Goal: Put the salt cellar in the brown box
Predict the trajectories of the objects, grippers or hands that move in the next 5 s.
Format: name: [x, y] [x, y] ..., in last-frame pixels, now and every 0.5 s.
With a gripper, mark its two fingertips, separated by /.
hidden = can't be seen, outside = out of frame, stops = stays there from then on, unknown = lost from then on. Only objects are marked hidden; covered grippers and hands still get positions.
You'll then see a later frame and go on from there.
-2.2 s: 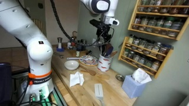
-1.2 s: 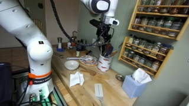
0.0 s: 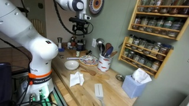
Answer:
gripper: [84, 38]/[76, 36] [75, 35]/[66, 33] [71, 36]/[63, 34] [69, 35]/[61, 34] [64, 33]/[57, 34] [62, 36]/[55, 37] [63, 36]/[56, 37] [64, 37]/[58, 37] [63, 39]/[56, 39] [63, 40]/[57, 40] [63, 40]/[58, 41]

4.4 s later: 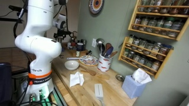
white salt cellar with metal top: [60, 43] [59, 42] [59, 41] [60, 41] [63, 41] [67, 42] [70, 42] [72, 43] [73, 44] [74, 45] [75, 46]
gripper: [63, 40]/[56, 40] [63, 40]/[58, 41] [62, 41]/[58, 41] [62, 36]/[58, 36] [67, 32]/[63, 32] [70, 35]/[66, 35] [73, 38]/[68, 38] [74, 39]/[70, 38] [75, 40]/[70, 39] [76, 40]/[72, 40] [77, 42]/[73, 42]

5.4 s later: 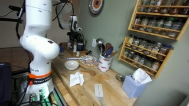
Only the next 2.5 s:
gripper: [78, 43]/[74, 43] [78, 43]/[73, 43] [78, 42]/[71, 41] [78, 41]/[71, 40] [74, 40]/[68, 39] unknown

